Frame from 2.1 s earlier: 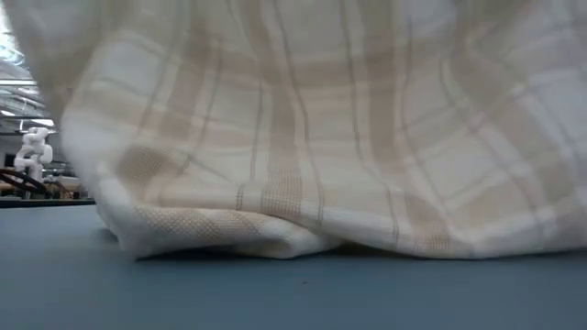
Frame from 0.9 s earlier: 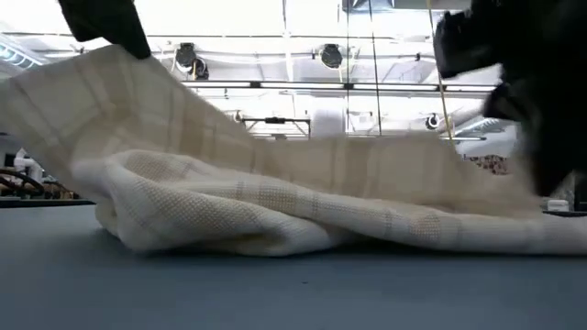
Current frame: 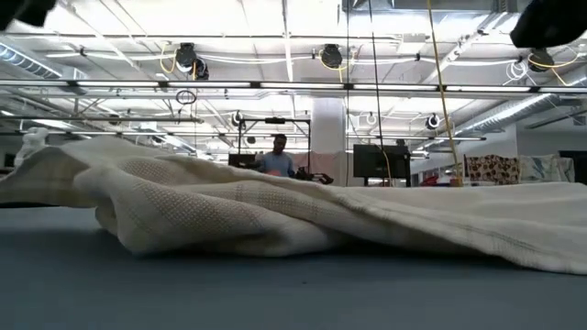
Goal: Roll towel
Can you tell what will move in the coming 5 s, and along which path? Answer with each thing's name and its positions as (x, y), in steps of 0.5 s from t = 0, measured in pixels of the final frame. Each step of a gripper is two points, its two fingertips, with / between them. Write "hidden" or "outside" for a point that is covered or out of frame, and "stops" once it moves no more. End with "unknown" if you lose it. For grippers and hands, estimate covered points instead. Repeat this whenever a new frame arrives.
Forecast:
beige plaid towel: (289, 207) (289, 207) (289, 207) (289, 207) (289, 207) (289, 207) (290, 206) (301, 207) (365, 210) (374, 215) (374, 215)
robot's left gripper: outside (165, 104)/(200, 93) (191, 144)/(208, 133) (179, 168)/(181, 157) (190, 187)/(189, 184) (201, 147)/(201, 147) (190, 91)/(190, 91) (233, 89)/(233, 89) (259, 78)/(258, 78) (239, 118)/(243, 117) (208, 144)/(215, 139)
robot's right gripper: outside (510, 11)/(492, 48) (453, 35)/(462, 62) (415, 42)/(432, 65) (401, 55)/(419, 76) (349, 83)/(364, 103) (313, 182)/(313, 183) (348, 219)/(348, 219) (374, 193)/(374, 193) (372, 182)/(372, 182) (397, 143)/(397, 143)

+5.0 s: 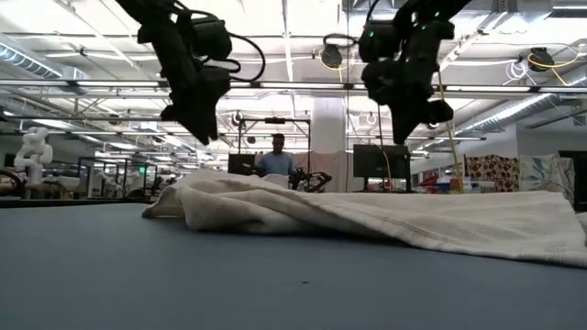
robot's left gripper: (208, 144)/(215, 139) (165, 176)/(173, 166) (156, 183)/(148, 170) (179, 192)/(158, 195) (162, 220)/(156, 221) (157, 188)/(157, 188) (161, 161)/(161, 161) (160, 161)/(160, 160) (139, 169)/(134, 167) (113, 204)/(88, 201) (165, 190)/(145, 194)
robot's right gripper: (397, 143)/(397, 143) (440, 146)/(440, 146) (439, 111)/(439, 111) (456, 101)/(456, 101) (464, 101)/(464, 101) (435, 55)/(434, 59) outside/(568, 97) (577, 247)/(526, 256) (547, 274)/(543, 274) outside outside

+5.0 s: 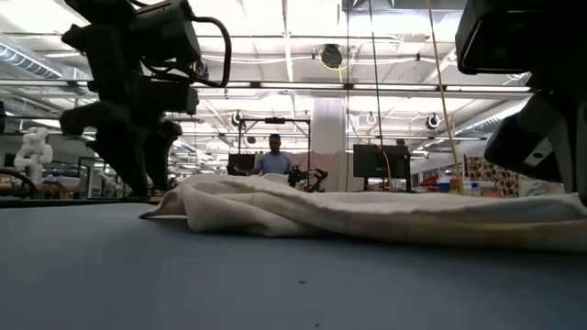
beige plaid towel: (378, 214) (378, 214) (378, 214) (370, 178) (361, 141) (353, 105) (365, 102) (338, 115) (311, 112) (303, 103) (330, 107)
robot's left gripper: (165, 190)/(145, 194) (154, 215)/(141, 219) (152, 222)/(151, 222) (147, 143)/(147, 143) outside outside outside outside outside outside outside
robot's right gripper: outside (584, 200)/(584, 200) (584, 199)/(584, 199) outside outside outside outside outside outside outside outside

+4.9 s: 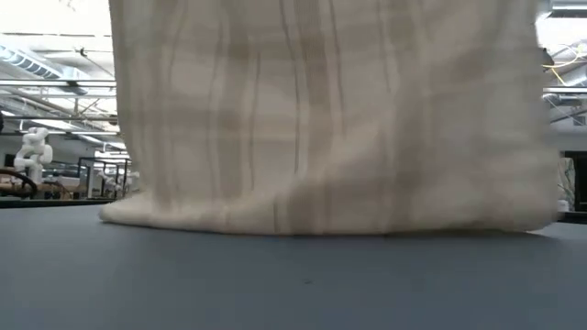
beige plaid towel: (332, 105) (322, 114) (316, 147) (293, 252) (293, 252) (293, 252) (293, 252) (293, 252) (292, 244) (289, 222) (285, 201)
robot's left gripper: outside outside outside (129, 77)/(134, 51) (220, 132)/(234, 119) (229, 170)/(256, 155) (230, 174)/(255, 164) (240, 182)/(255, 175) (251, 182)/(252, 182) (245, 149)/(245, 149) (242, 98)/(242, 98)
robot's right gripper: outside outside outside outside (395, 109)/(414, 115) (400, 161)/(421, 166) (399, 191)/(423, 198) (407, 213)/(424, 217) (411, 217)/(412, 217) (398, 182)/(398, 182) (377, 127)/(377, 127)

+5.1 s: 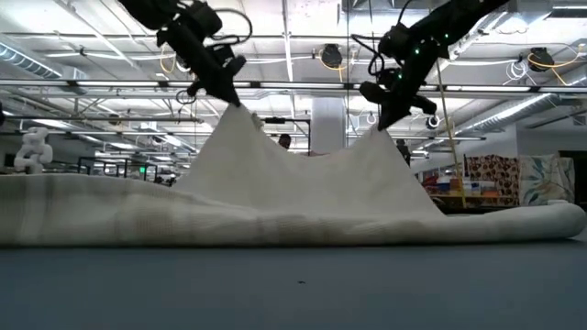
beige plaid towel: (284, 197) (284, 206) (284, 211) (284, 213) (284, 215) (284, 220) (284, 220) (285, 220) (286, 221) (294, 227) (301, 237)
robot's left gripper: (238, 104)/(239, 104) (237, 132)/(238, 132) (219, 156)/(220, 156) (205, 162)/(206, 162) (194, 168)/(197, 166) (177, 155)/(184, 137) (170, 146)/(169, 123) (183, 160)/(185, 140) (122, 195)/(121, 187) (137, 195)/(136, 185) (142, 194)/(142, 182)
robot's right gripper: (380, 129)/(380, 129) (393, 154)/(394, 154) (401, 169)/(401, 170) (409, 174)/(409, 174) (428, 176)/(430, 177) (440, 149)/(452, 158) (434, 162)/(444, 170) (447, 200)/(456, 204) (450, 224)/(457, 226) (519, 225)/(524, 229) outside

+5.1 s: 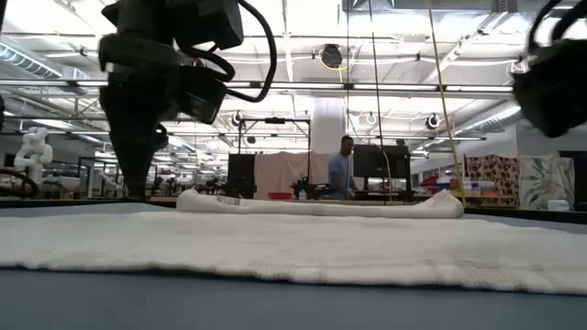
robot's left gripper: (136, 194)/(133, 181) (174, 126)/(177, 103) (182, 123)/(185, 109) (188, 125)/(186, 125) (167, 146)/(176, 139) (186, 145)/(196, 132) (187, 145)/(198, 131) (188, 145)/(198, 131) (200, 145)/(211, 129) (189, 181)/(205, 168) (191, 195)/(208, 180)
robot's right gripper: outside (573, 131)/outside (437, 133)/(450, 142) (404, 147)/(413, 156) (424, 176)/(437, 186) (434, 185)/(447, 192) (435, 189)/(443, 194) (437, 196)/(442, 199) stops

